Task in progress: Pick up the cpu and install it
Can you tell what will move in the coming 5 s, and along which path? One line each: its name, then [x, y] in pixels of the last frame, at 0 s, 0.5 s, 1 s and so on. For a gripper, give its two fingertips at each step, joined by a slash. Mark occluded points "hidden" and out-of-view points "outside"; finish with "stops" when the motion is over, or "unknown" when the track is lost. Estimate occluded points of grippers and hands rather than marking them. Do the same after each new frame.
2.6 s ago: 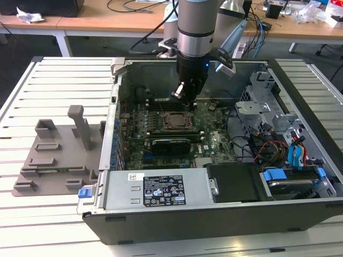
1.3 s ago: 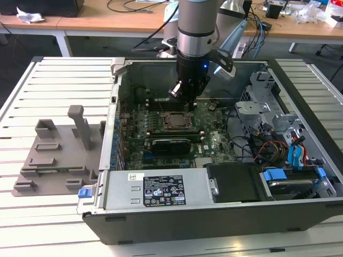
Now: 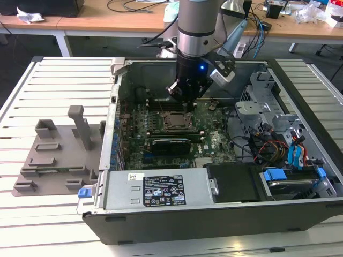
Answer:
gripper: [187, 111]/[187, 111] [187, 111]/[187, 111] [187, 110]/[186, 110] [186, 111]/[186, 111] [184, 111]/[183, 111] [184, 106]/[184, 106] [185, 102]/[184, 102] [184, 101]/[184, 101] [181, 101]/[181, 101] [179, 101]/[179, 101] [175, 101]/[175, 101]

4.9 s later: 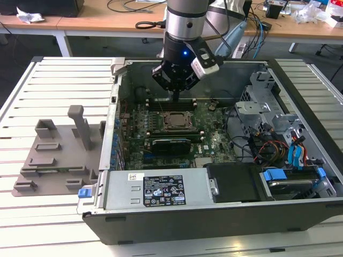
gripper: [176, 101]/[176, 101] [173, 101]/[172, 101] [168, 102]/[167, 102] [162, 101]/[162, 101] [157, 100]/[156, 100] [152, 97]/[152, 97] [152, 97]/[152, 97] [153, 98]/[153, 98] [155, 98]/[155, 98] [157, 98]/[156, 98] [159, 98]/[159, 98]

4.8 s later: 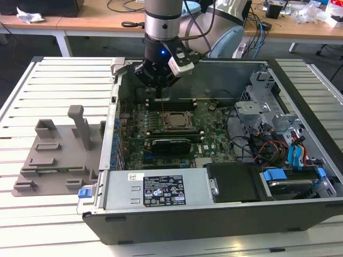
thin metal CPU socket lever: [162, 105] [164, 105] [166, 106] [167, 106] [169, 106] [169, 107] [169, 107] [169, 107] [170, 107] [171, 109] [173, 110]
gripper: [158, 98]/[158, 98] [160, 98]/[160, 98] [164, 98]/[163, 98] [166, 98]/[166, 98] [167, 100]/[166, 100] [166, 102]/[166, 102] [166, 102]/[166, 102] [166, 104]/[166, 104] [168, 105]/[168, 105] [172, 106]/[172, 106] [176, 108]/[176, 108]

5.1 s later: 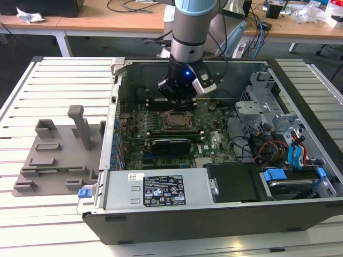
gripper: [177, 108]/[177, 108] [181, 110]/[181, 110] [181, 111]/[181, 111] [181, 113]/[181, 113] [182, 112]/[182, 112] [183, 110]/[183, 110] [183, 113]/[183, 113] [184, 117]/[184, 117] [185, 115]/[184, 115] [185, 111]/[185, 111] [186, 112]/[186, 112]

